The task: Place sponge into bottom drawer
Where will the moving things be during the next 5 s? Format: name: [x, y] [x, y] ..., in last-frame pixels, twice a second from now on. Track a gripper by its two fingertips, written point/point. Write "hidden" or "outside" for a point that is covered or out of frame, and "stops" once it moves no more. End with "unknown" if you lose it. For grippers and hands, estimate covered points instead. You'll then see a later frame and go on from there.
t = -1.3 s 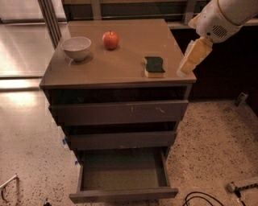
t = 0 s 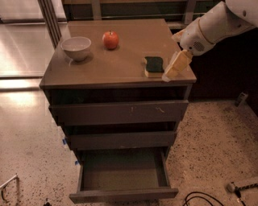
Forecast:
green and yellow sponge: [154, 67] [154, 67] [154, 67] [154, 67] [154, 67] [154, 67] [154, 67] [154, 68] [154, 69] [156, 83] [156, 89]
robot gripper: [165, 79]/[173, 37] [162, 81]/[169, 42] [158, 81]/[165, 44] [154, 80]/[162, 45] [150, 80]/[158, 48] [148, 80]/[157, 52] [147, 80]/[156, 54] [147, 78]/[152, 60] [148, 78]/[151, 61] [152, 95]/[151, 74] [153, 102]/[151, 79]

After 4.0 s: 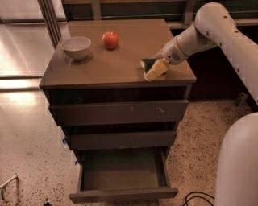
green and yellow sponge: [154, 69] [156, 83] [156, 89] [154, 98] [149, 118] [145, 135] [144, 138] [142, 142] [142, 147] [140, 153] [138, 164]
robot gripper: [148, 78]/[151, 61] [152, 95]/[151, 74] [153, 102]/[151, 79] [150, 113]/[148, 86] [147, 132]/[145, 104] [144, 149]/[141, 121] [143, 152]/[140, 124] [142, 156]/[139, 129] [141, 160]/[138, 134] [140, 165]/[138, 140] [137, 176]/[136, 152]

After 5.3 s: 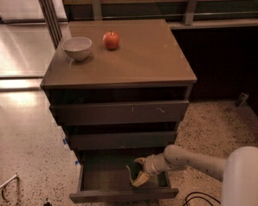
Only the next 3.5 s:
robot gripper: [135, 184]/[134, 161] [136, 184]/[135, 161] [138, 185]/[137, 162] [139, 182]/[137, 161] [139, 180]/[137, 160] stops

